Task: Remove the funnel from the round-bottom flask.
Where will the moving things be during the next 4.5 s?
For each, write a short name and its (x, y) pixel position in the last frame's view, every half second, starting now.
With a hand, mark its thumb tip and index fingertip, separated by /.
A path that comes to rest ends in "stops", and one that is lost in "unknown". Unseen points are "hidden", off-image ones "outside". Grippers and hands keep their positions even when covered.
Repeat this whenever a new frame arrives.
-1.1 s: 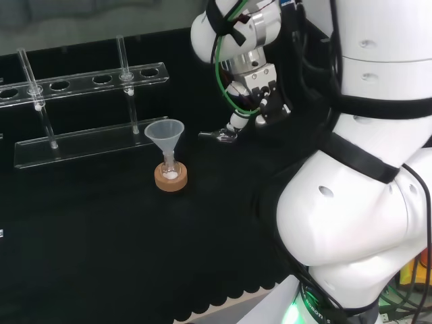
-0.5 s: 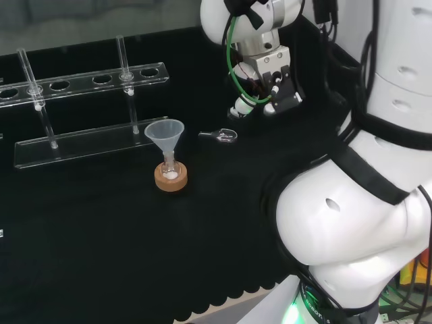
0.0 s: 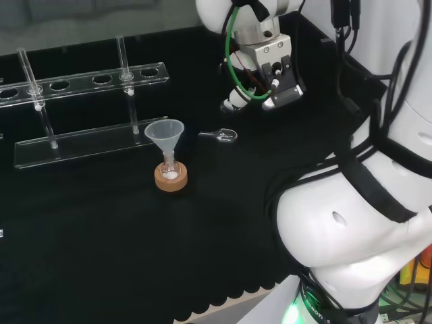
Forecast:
translucent plastic funnel: (165, 138) (165, 138) (165, 138) (165, 138) (165, 138) (165, 138) (165, 138) (166, 139) (166, 135) (165, 124)
five-fingered robot hand: (224, 108)/(222, 72) (203, 118)/(197, 82) (179, 126)/(173, 88) (165, 132)/(158, 95) (157, 141)/(149, 108) (155, 146)/(147, 114) (155, 150)/(146, 119) (158, 155)/(150, 125) (164, 152)/(159, 129) (163, 141)/(159, 119)

